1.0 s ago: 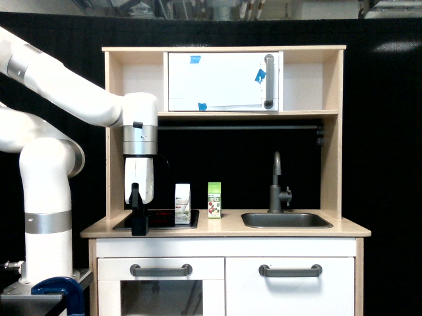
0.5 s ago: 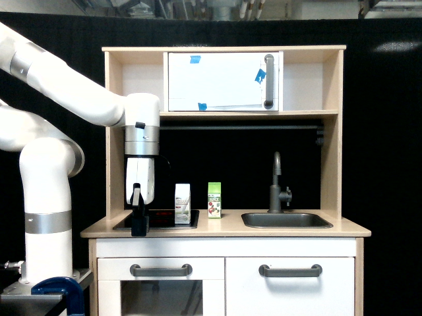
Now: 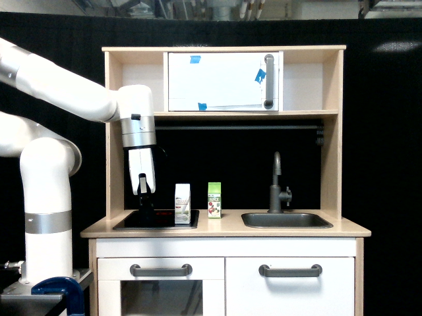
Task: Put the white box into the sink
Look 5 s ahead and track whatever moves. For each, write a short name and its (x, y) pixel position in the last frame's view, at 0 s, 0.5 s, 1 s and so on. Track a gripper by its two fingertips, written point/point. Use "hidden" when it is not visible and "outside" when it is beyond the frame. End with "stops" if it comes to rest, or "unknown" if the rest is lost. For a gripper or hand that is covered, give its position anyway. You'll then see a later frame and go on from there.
gripper: (147, 218)/(147, 224) (149, 213)/(159, 216) (145, 211)/(167, 215) (148, 214)/(181, 217) (146, 207)/(183, 208) (147, 202)/(184, 204) (151, 202)/(186, 204) (157, 199)/(191, 201) (163, 198)/(196, 200) (164, 199)/(196, 202) (177, 205)/(185, 205)

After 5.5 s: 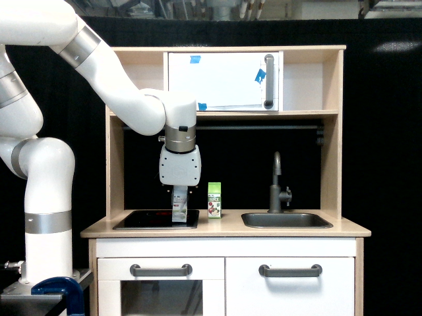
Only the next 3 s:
white carton box: (179, 203) (202, 193) (243, 192) (294, 223) hidden hidden hidden
gripper: (182, 204)/(182, 204) (203, 196)/(203, 196) (245, 193)/(245, 193) (262, 190)/(286, 192) (252, 188)/(284, 190) (233, 183)/(266, 186) (222, 183)/(256, 185)

